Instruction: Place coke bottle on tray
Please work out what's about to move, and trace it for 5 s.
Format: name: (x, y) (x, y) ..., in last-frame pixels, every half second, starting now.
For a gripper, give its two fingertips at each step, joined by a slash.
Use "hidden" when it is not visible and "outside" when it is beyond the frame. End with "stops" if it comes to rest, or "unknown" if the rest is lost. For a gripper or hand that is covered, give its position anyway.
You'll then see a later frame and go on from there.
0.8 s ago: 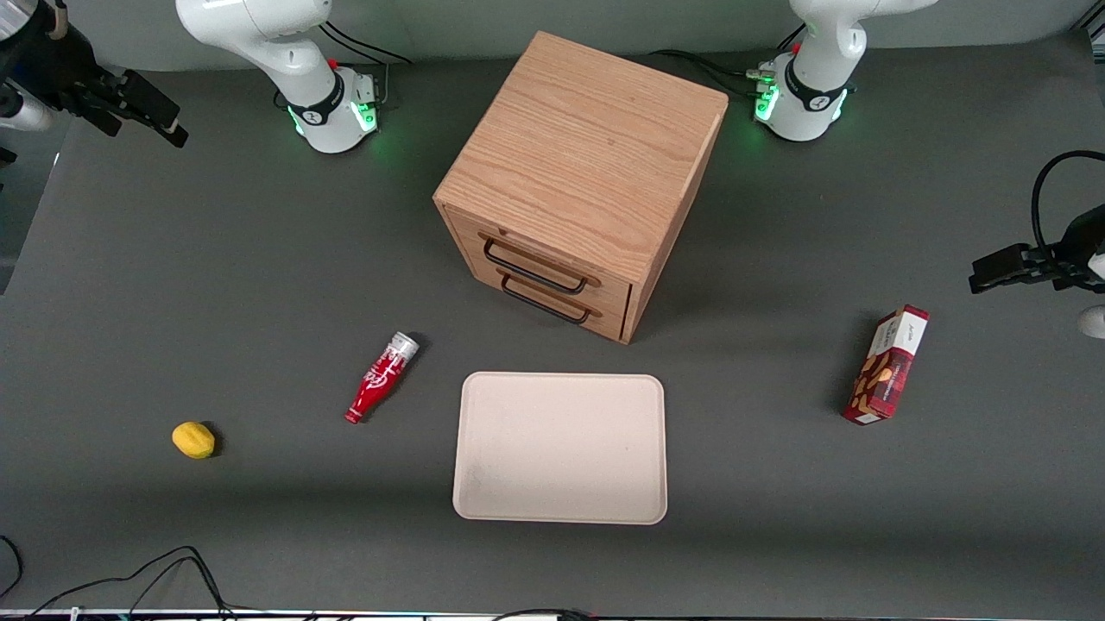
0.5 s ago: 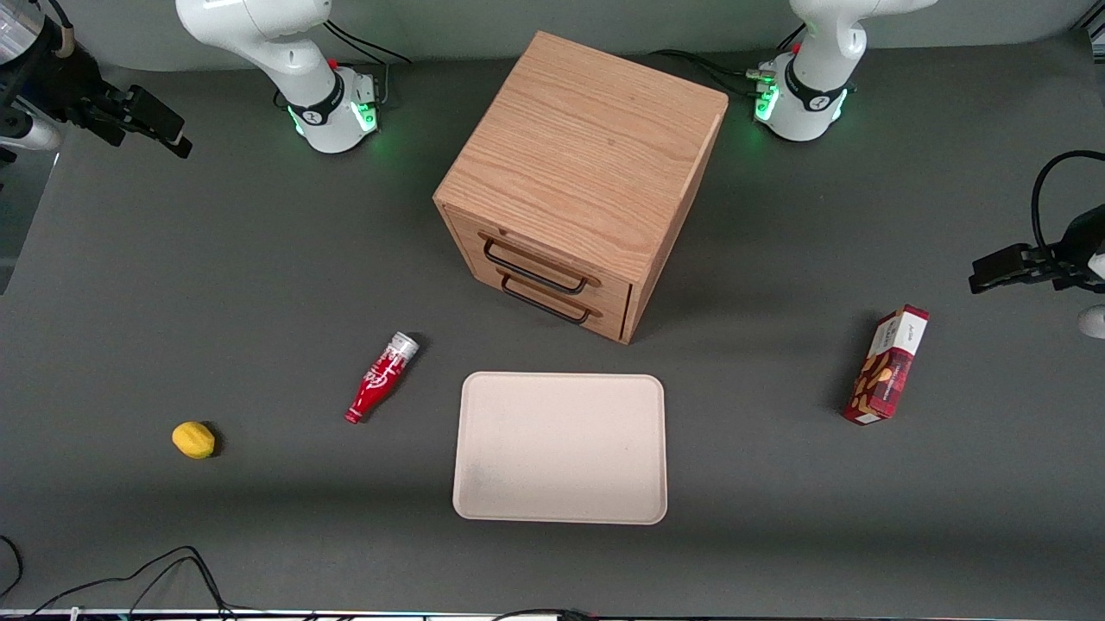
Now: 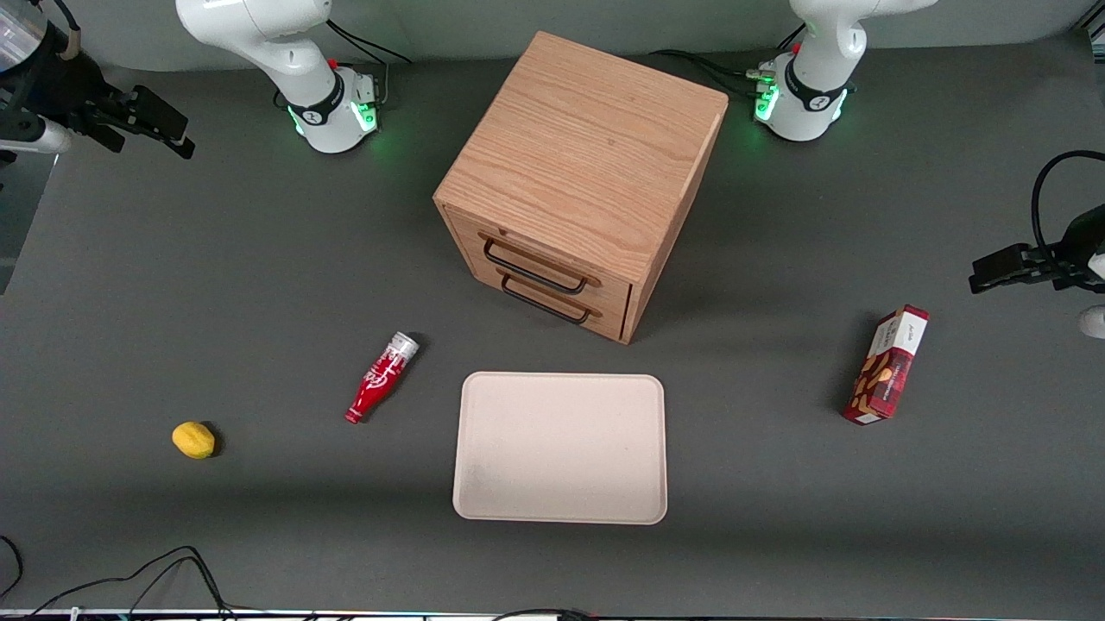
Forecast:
red coke bottle: (382, 376) (382, 376) (382, 376) (382, 376) (383, 379) (401, 391) (422, 406) (443, 418) (463, 430) (484, 441) (489, 443)
gripper: (125, 148)/(189, 153) (246, 288)/(295, 311) (357, 360)/(389, 390) (376, 360)/(405, 389) (386, 365)/(403, 381) (330, 363)/(357, 374) (373, 366)/(406, 366) (449, 420)/(476, 423) (478, 426)/(503, 428) (471, 433)/(505, 438) (464, 433)/(506, 439)

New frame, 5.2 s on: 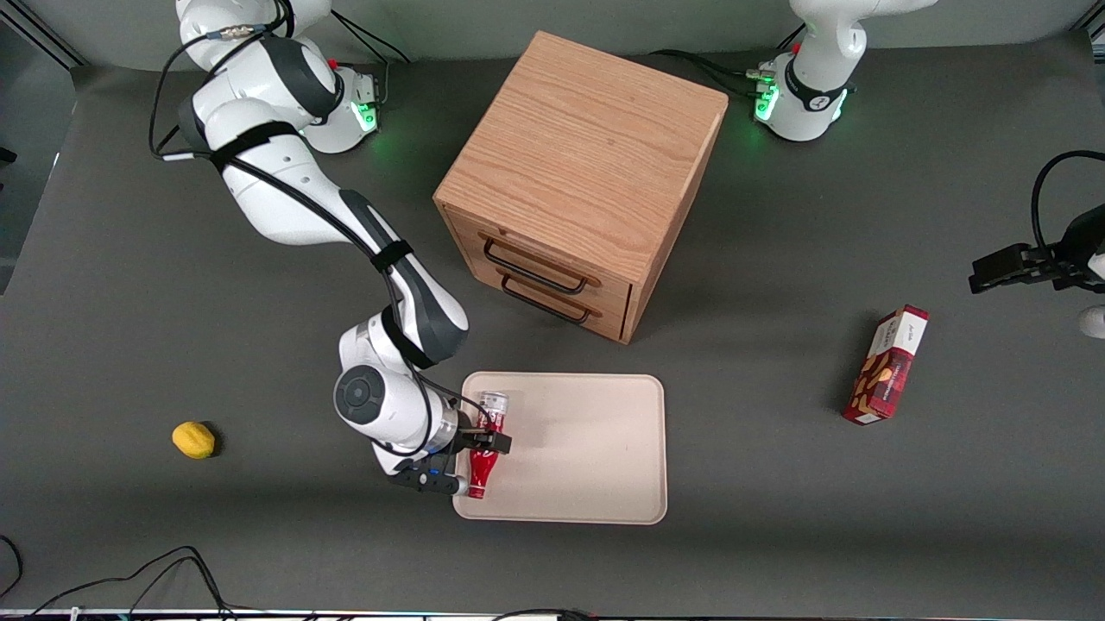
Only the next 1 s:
gripper: (462, 442)/(506, 449) (349, 391)/(408, 398) (113, 210)/(180, 226)

